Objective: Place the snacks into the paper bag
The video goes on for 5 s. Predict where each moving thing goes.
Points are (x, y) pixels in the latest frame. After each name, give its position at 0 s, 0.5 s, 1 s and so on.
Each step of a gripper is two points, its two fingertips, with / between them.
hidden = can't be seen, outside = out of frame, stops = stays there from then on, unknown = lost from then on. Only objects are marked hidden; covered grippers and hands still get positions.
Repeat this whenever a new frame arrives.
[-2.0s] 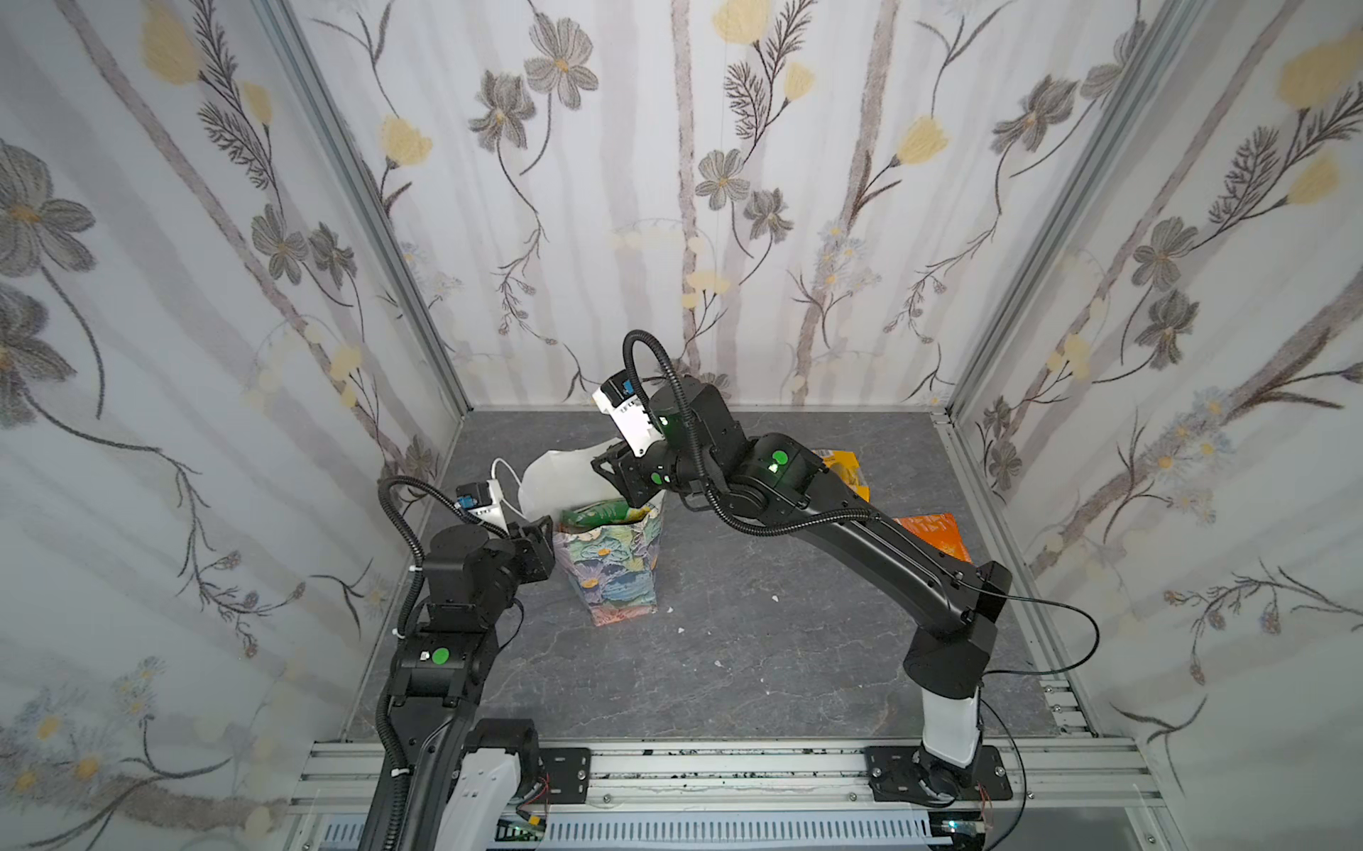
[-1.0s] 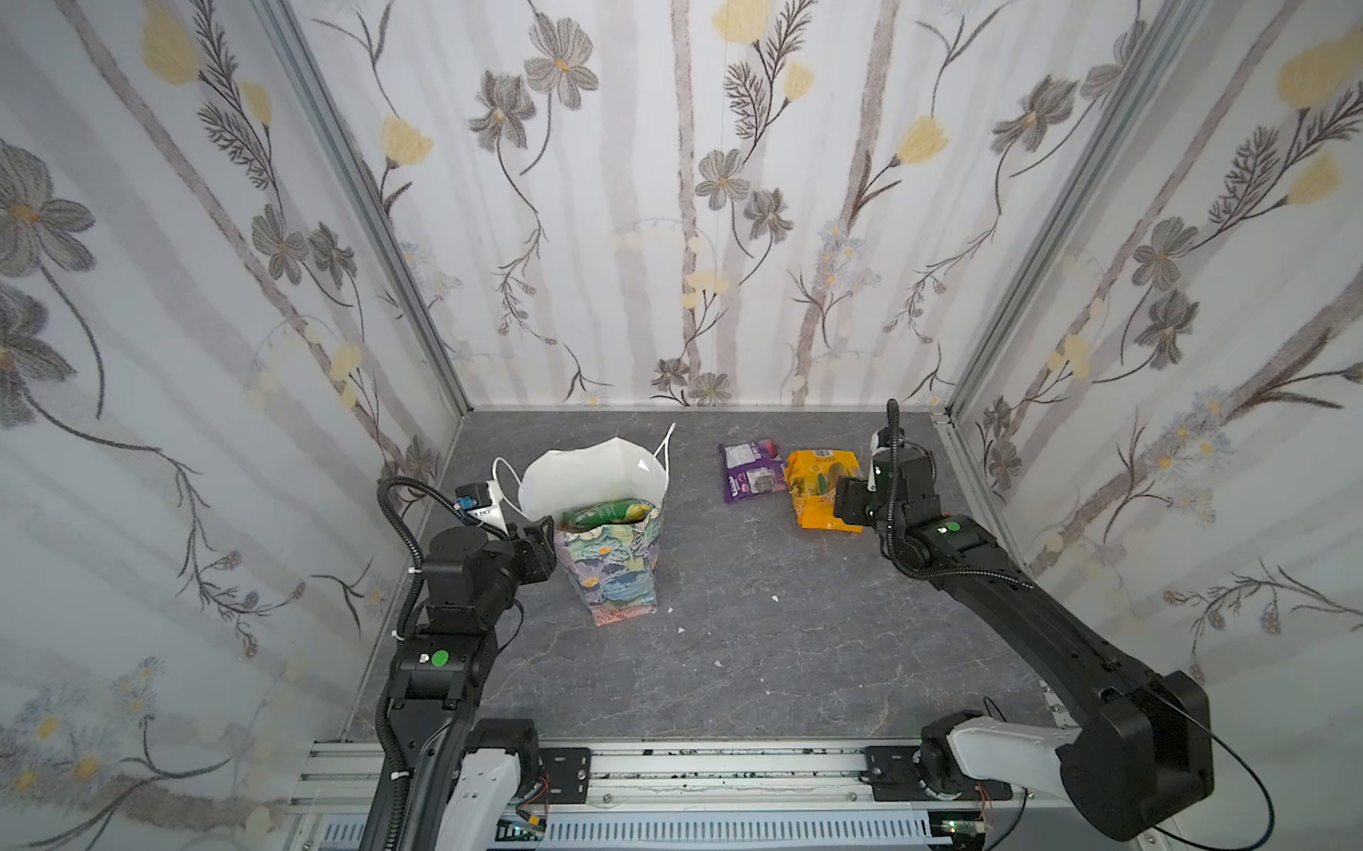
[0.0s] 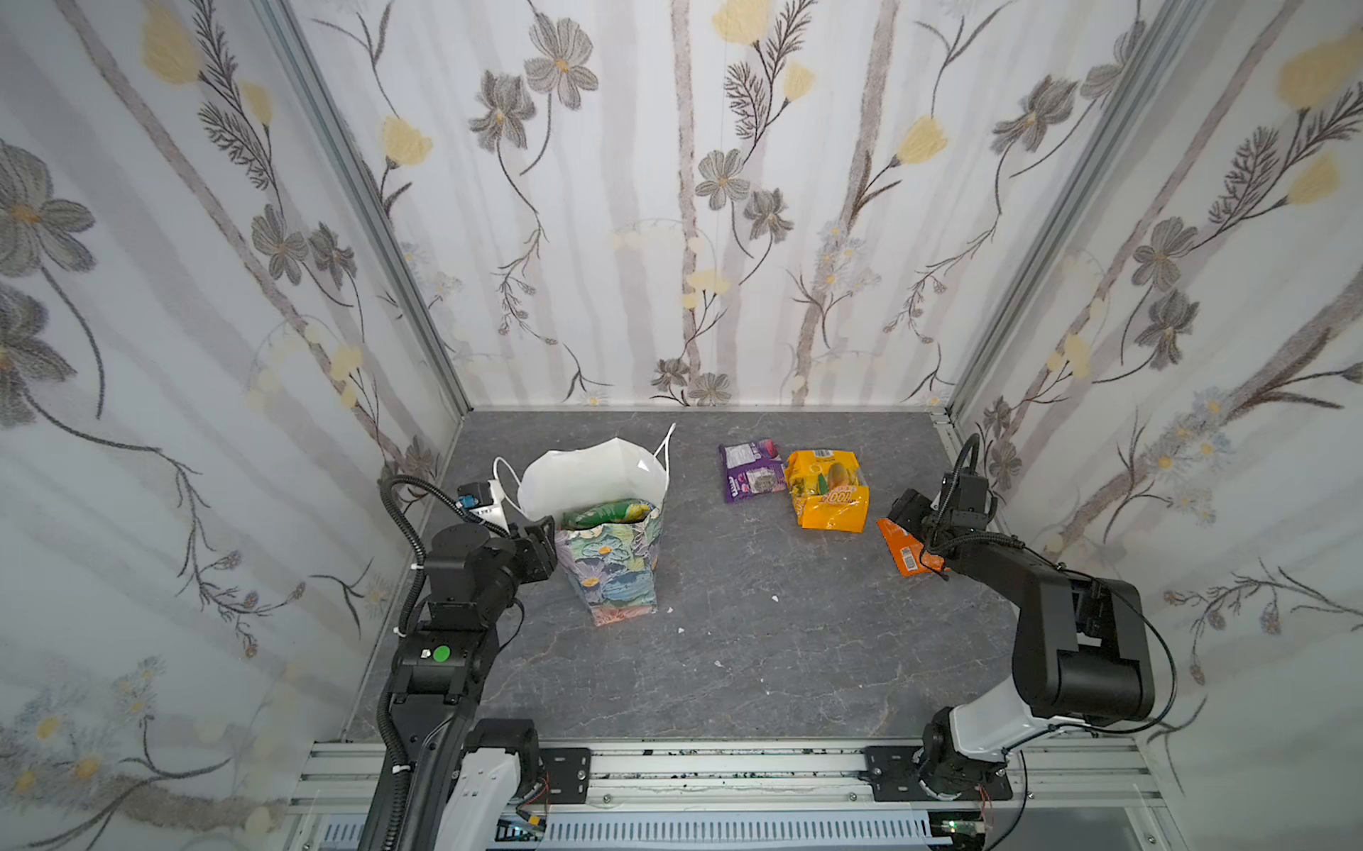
orange snack packet: (924, 545) (926, 545) (924, 546) (893, 562) (867, 577) (862, 579) (837, 588) (789, 600) (779, 603) stops
robot's right gripper: (894, 503)/(928, 526) (897, 508)/(934, 526) (894, 518)/(932, 535) (868, 536)/(902, 554) (791, 558)/(822, 567) (860, 544)/(900, 558) (814, 570)/(849, 577) (806, 592)/(840, 600) (790, 583)/(821, 588) (786, 573)/(812, 578) (792, 573)/(800, 575)

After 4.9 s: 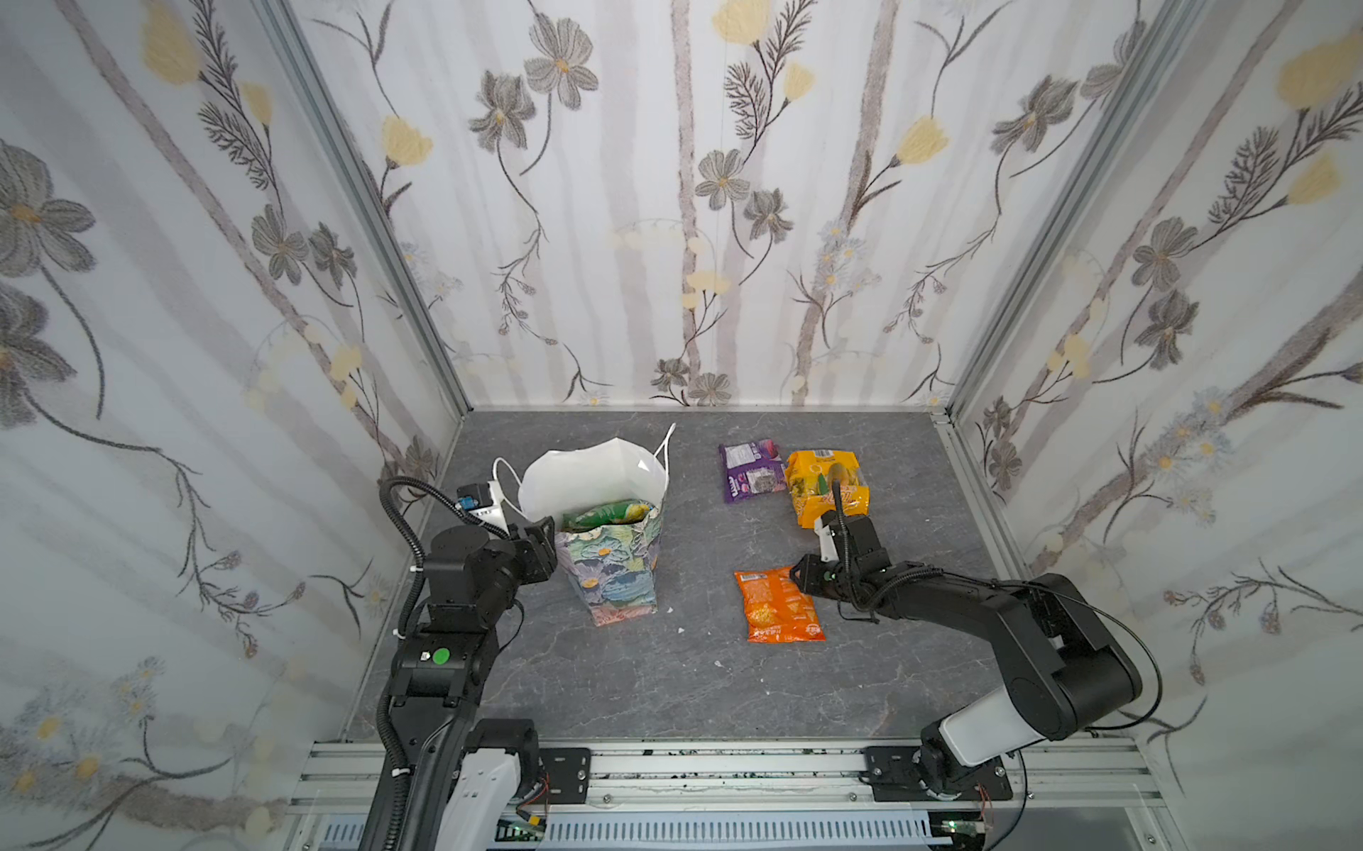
orange snack packet: (779, 604) (779, 595) (791, 564) (784, 530) (765, 503) (728, 477) (683, 457) (618, 462) (605, 465) (610, 483) (590, 506)
robot's right gripper: (791, 575)/(802, 577) (794, 559)/(795, 559) (791, 528)/(792, 528) (781, 492)/(781, 491) (762, 460)/(762, 460) (730, 438)/(730, 438) (694, 416)/(695, 415) (617, 421)/(618, 420) (590, 428)/(591, 428) (592, 448)/(598, 444) (595, 433)/(614, 421)

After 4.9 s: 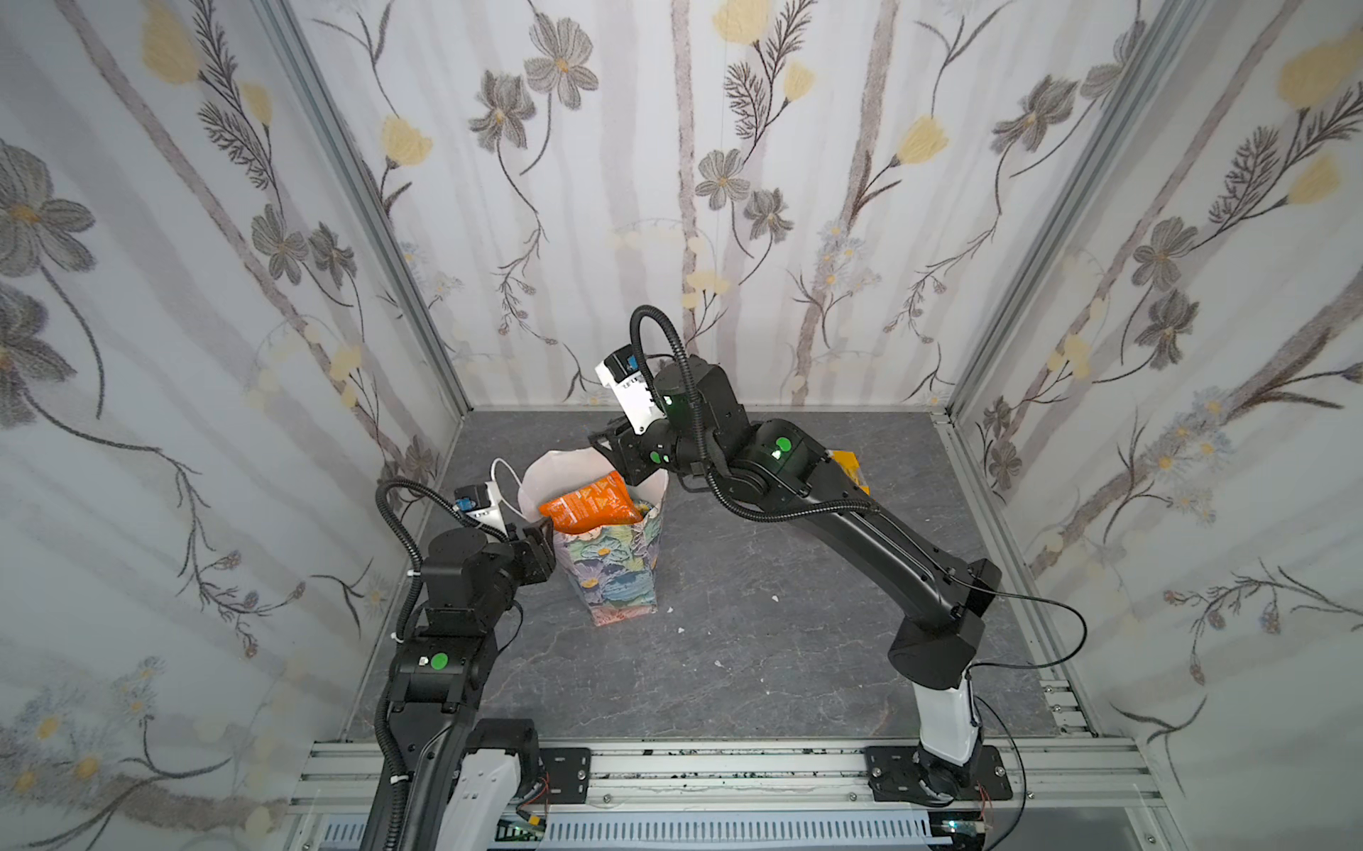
yellow snack packet: (826, 489) (826, 489) (826, 489) (826, 489) (826, 489) (826, 489) (826, 489) (827, 507) (827, 528) stops
robot's right gripper: (593, 438)/(609, 427) (680, 463)/(701, 451) (784, 514)/(804, 512) (847, 520)/(877, 527) (848, 499)/(875, 511) (841, 493)/(866, 504) (845, 494)/(865, 503) (854, 510)/(855, 511) (827, 559)/(829, 559) (817, 571)/(836, 577) (807, 570)/(818, 573)

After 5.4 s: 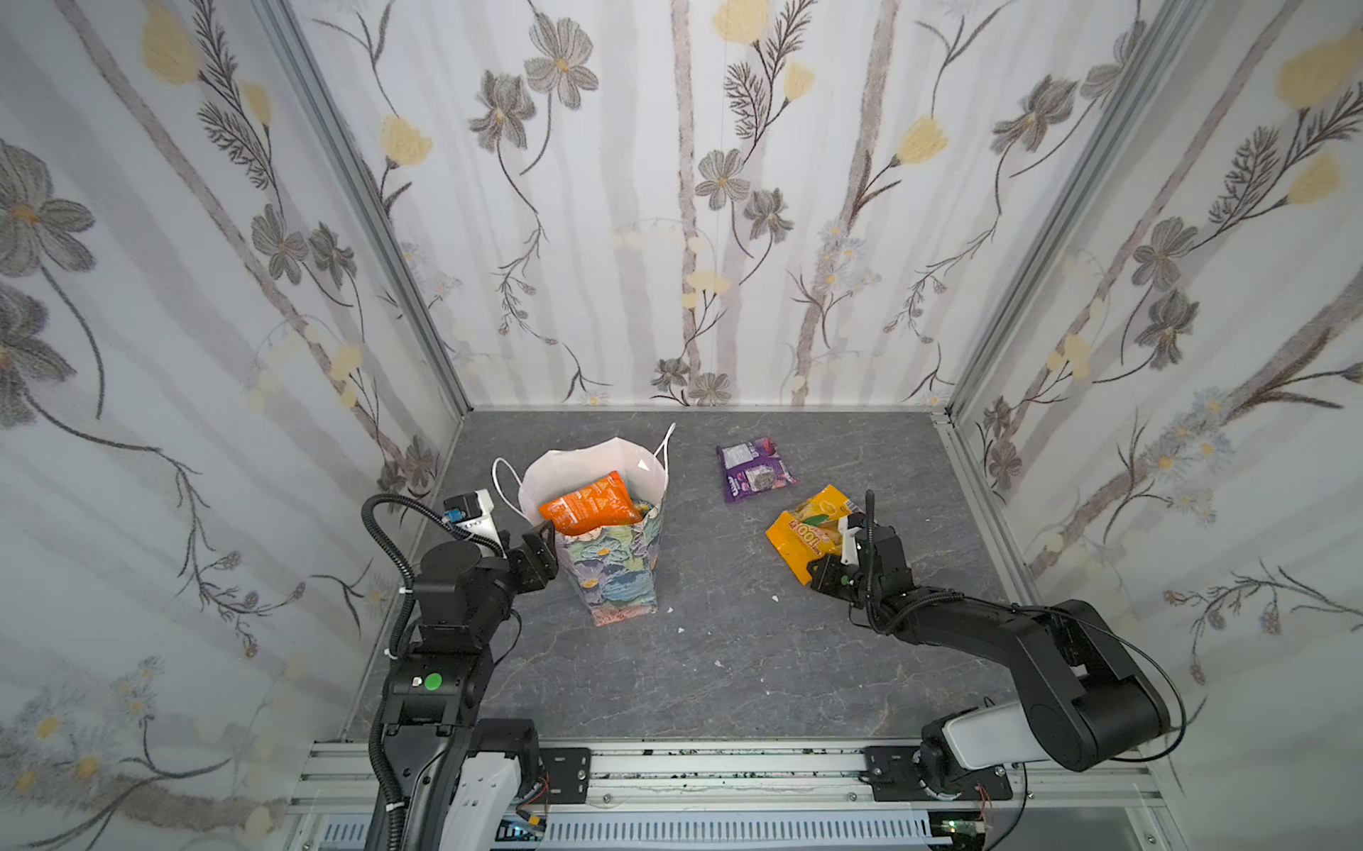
yellow snack packet: (820, 534) (822, 533) (814, 537) (787, 534) (754, 514) (720, 493) (673, 488) (627, 480) (613, 464) stops
robot's right gripper: (808, 567)/(810, 568) (810, 552)/(811, 552) (801, 533)/(802, 533) (781, 521)/(781, 521) (762, 504)/(763, 504) (743, 479)/(743, 478) (696, 472)/(697, 471) (631, 461)/(632, 460) (600, 437)/(601, 436) (590, 433)/(591, 432) (584, 435)/(585, 434)

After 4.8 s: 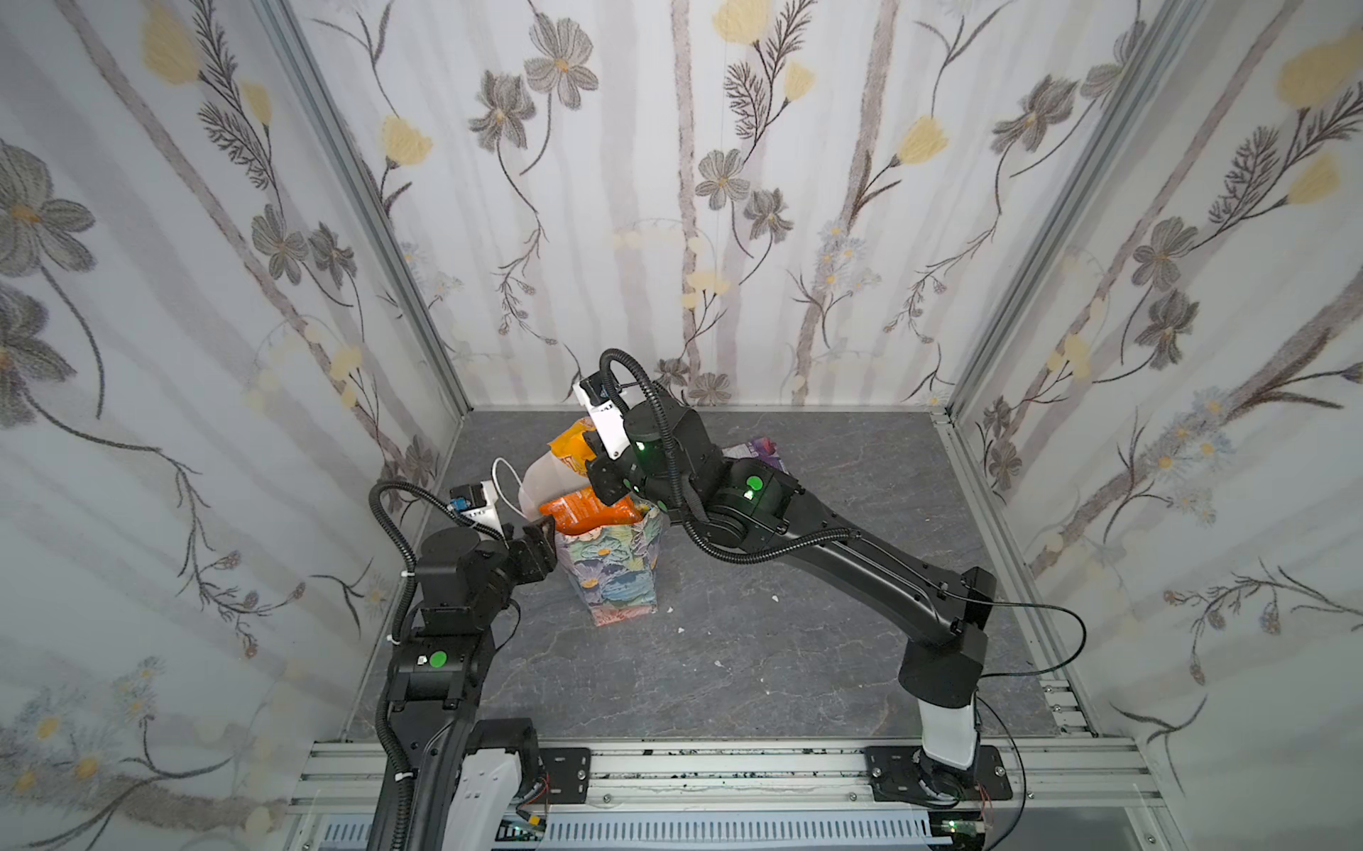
yellow snack packet: (607, 464) (601, 466) (584, 462) (586, 464) (589, 471) (594, 481) (603, 500) stops
robot's right gripper: (587, 434)/(588, 433) (580, 434)/(581, 433) (558, 431)/(559, 431) (563, 427)/(564, 426) (568, 430)/(569, 429) (549, 454)/(571, 435) (573, 443)/(588, 430) (570, 475)/(577, 468) (579, 471)/(584, 467) (743, 445)/(762, 437) (792, 475)/(814, 475)

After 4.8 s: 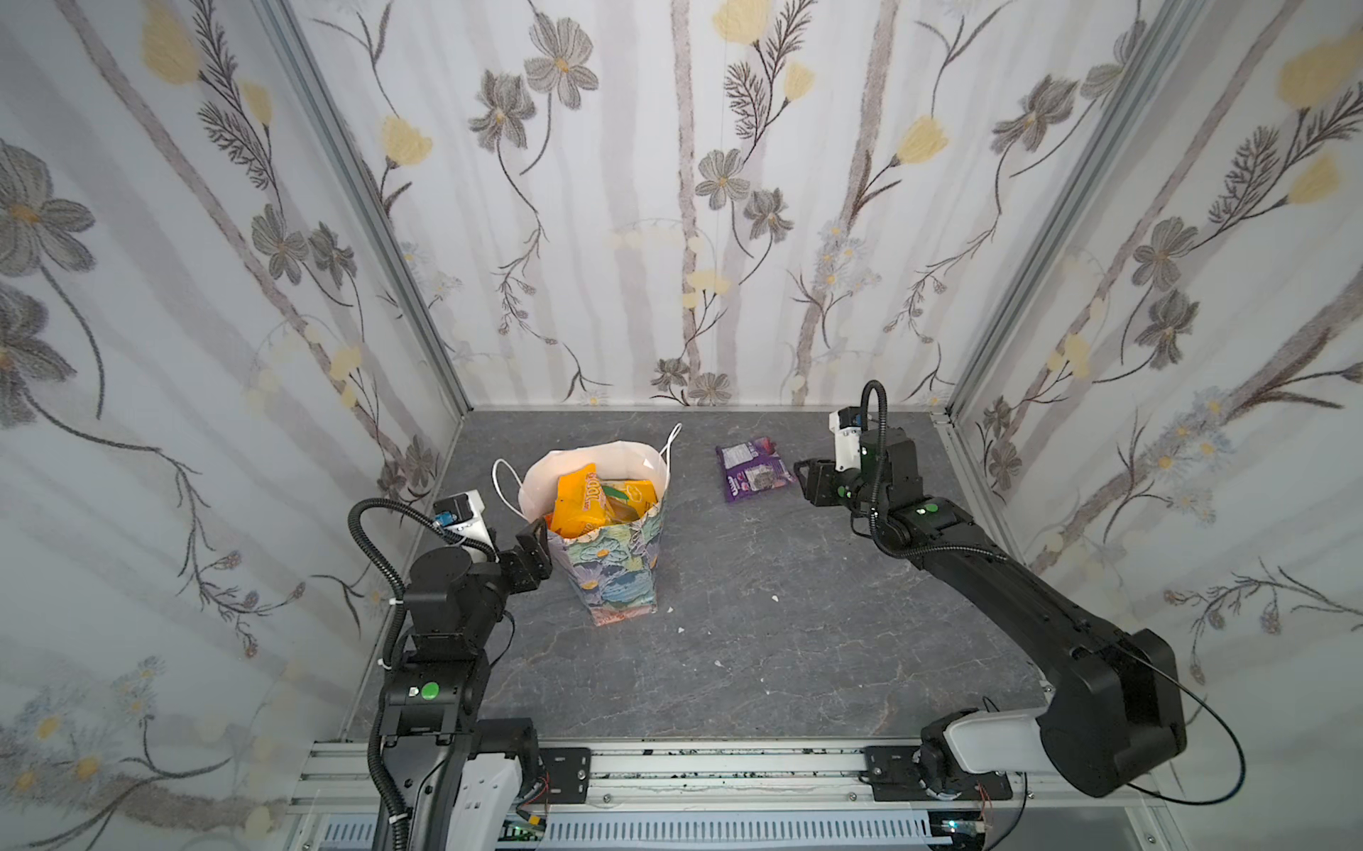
robot's right gripper: (793, 467)/(817, 466) (792, 483)/(815, 484) (783, 481)/(805, 483) (781, 469)/(803, 472) (777, 474)/(798, 478) (775, 472)/(791, 475) (785, 475)/(785, 476) (788, 476)/(789, 476) (784, 462)/(784, 462) (777, 448)/(778, 448) (767, 437)/(768, 437)

